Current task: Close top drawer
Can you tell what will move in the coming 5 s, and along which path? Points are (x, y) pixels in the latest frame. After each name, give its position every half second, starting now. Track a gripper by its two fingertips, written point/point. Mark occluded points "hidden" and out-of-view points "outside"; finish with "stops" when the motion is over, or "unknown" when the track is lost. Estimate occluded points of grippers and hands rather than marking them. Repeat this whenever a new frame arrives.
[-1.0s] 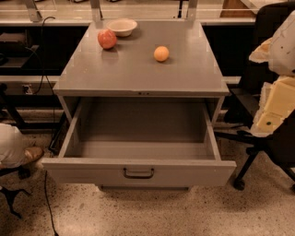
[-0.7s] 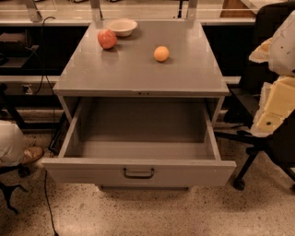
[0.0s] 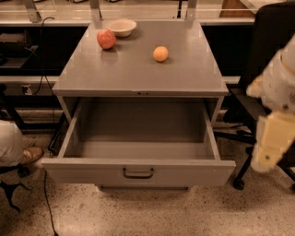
grey top drawer: (140, 142) (140, 142) (140, 142) (140, 142) (140, 142) (140, 141) (140, 139) (140, 136) (140, 136) (140, 130) (141, 125)
robot gripper with yellow fingers: (248, 92)/(258, 170) (237, 137)/(247, 211) (228, 169)/(234, 234) (222, 178)/(227, 234) (209, 192)/(213, 224) (195, 192)/(197, 202) (183, 178)/(184, 182) (181, 176)/(182, 179) (180, 173)/(182, 176) (175, 159)/(176, 162) (170, 146)/(171, 149)

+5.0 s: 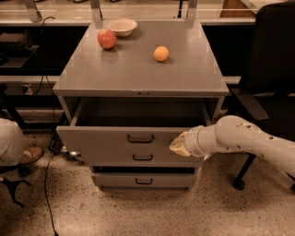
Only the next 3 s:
grey top drawer: (141, 125) (141, 121) (141, 120) stops
robot gripper with yellow fingers: (170, 146)/(171, 149) (167, 138)/(168, 141) (166, 135)/(167, 138) (166, 133)/(167, 136) (166, 131)/(167, 134) stops

